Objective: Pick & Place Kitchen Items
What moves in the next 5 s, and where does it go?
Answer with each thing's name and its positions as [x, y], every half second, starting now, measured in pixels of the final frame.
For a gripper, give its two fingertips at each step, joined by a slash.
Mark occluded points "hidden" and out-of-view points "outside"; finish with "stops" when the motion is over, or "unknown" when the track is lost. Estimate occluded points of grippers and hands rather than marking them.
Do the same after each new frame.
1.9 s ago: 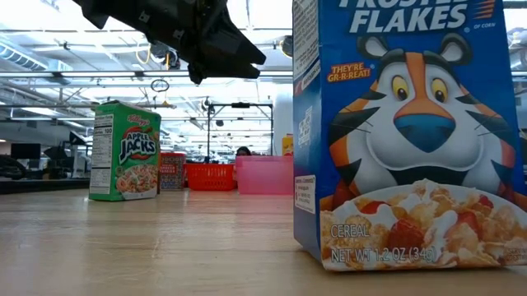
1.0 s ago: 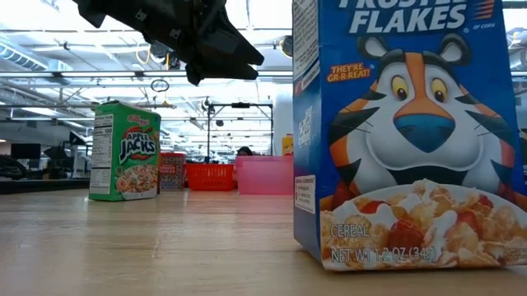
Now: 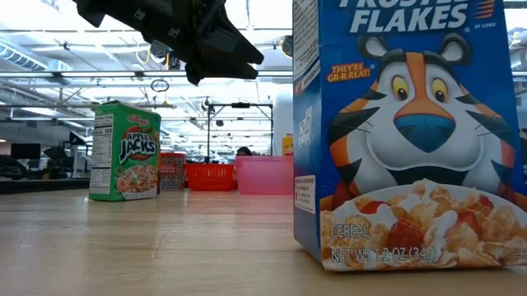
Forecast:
robot's right gripper: outside outside outside outside outside outside outside outside [379, 61]/[378, 71] [326, 77]/[328, 81] [334, 102]/[337, 104]

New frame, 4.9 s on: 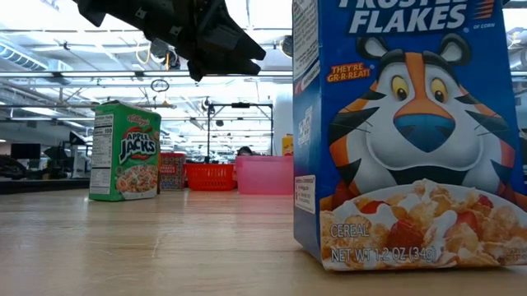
robot's left gripper: [260, 68]/[264, 54] [261, 67]/[265, 53] [261, 67]/[265, 53] [261, 67]/[265, 54] [260, 51]/[254, 28] outside outside stops
robot's right gripper: [331, 96]/[335, 99] [329, 120]/[333, 121] [329, 139]/[334, 140] [327, 138]/[334, 138] [304, 109]/[308, 113] [299, 80]/[300, 87] outside/[352, 11] outside outside outside/[394, 43] [438, 6]/[358, 82]

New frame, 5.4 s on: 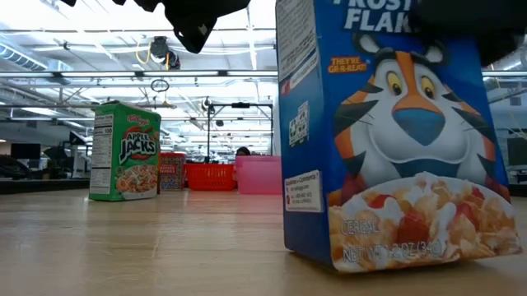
blue Frosted Flakes cereal box: [389, 118] [362, 55] [338, 10] [324, 42] [309, 74] [302, 107] [299, 128] [301, 136] [304, 143] [306, 144] [308, 150]
pink plastic tub: [286, 175] [286, 175] [286, 175] [286, 175] [286, 175] [286, 175] [286, 175] [286, 175] [294, 175] stops
robot's left gripper: outside outside outside outside outside [251, 7]/outside [252, 6]/outside [253, 8]/outside stops
robot's right gripper: [381, 74]/[331, 117] [361, 52]/[342, 71] outside [304, 9]/[304, 15] [297, 66]/[299, 69] [300, 103]/[302, 104] [297, 125]/[299, 126] [300, 131]/[302, 131] [304, 138]/[307, 139] [301, 137]/[306, 137] [305, 129]/[310, 130]

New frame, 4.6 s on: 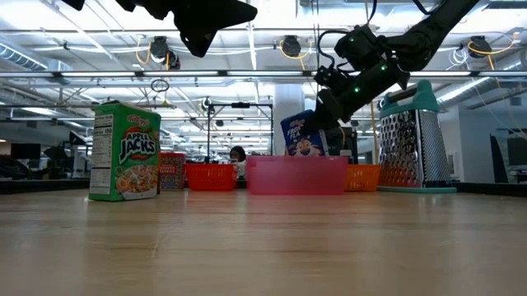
blue Frosted Flakes cereal box: [306, 144] [309, 152] [311, 160] stops
robot's left gripper: [254, 10]/outside [254, 10]/outside [254, 11]/outside [242, 57]/[248, 33] [171, 65]/[185, 50] [130, 99]/[145, 91] [128, 97]/[144, 91] [123, 99]/[137, 93] [127, 100]/[143, 94] [118, 106]/[145, 97] [108, 132]/[137, 123]
robot's right gripper: [301, 137]/[306, 137] [306, 131]/[312, 132] [303, 112]/[309, 113] [296, 82]/[298, 88] [298, 69]/[296, 77] [309, 52]/[302, 65] [321, 55]/[312, 68] [323, 52]/[314, 67] stops

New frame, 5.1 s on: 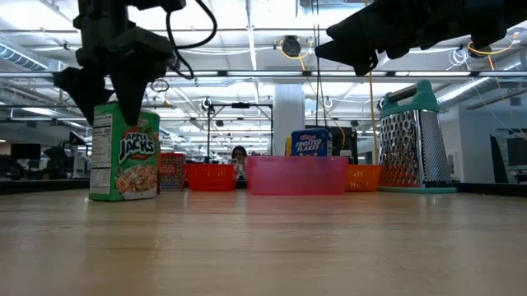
green Apple Jacks cereal box: [124, 152] [123, 149] [122, 146] [191, 87] [226, 89] [245, 108] [255, 120] [261, 129] [263, 139] [269, 153] [272, 162]
robot's left gripper: [102, 138]/[130, 129] [109, 140]/[123, 136] [112, 130]/[119, 127] [186, 74]/[190, 69] [221, 78]/[225, 74] [240, 98]/[244, 95] [246, 119]/[249, 119] [251, 116]/[254, 116] [253, 134]/[255, 135] [250, 132]/[254, 135] [249, 130]/[256, 133]

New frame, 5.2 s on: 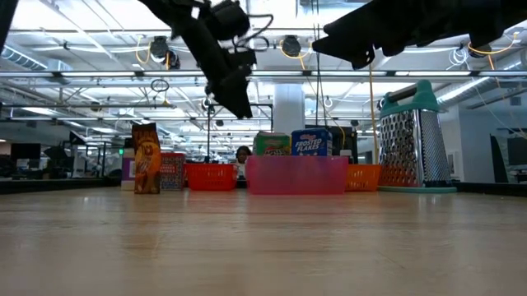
red Froot Loops cereal box: hidden hidden hidden hidden hidden hidden hidden hidden [12, 99] [84, 86] [179, 67]
robot's left gripper: [245, 116]/[253, 116] [195, 80]/[202, 69] [121, 63]/[132, 45] [30, 29]/[49, 3] outside outside outside outside outside [60, 53]/[63, 43] [177, 59]/[182, 49]

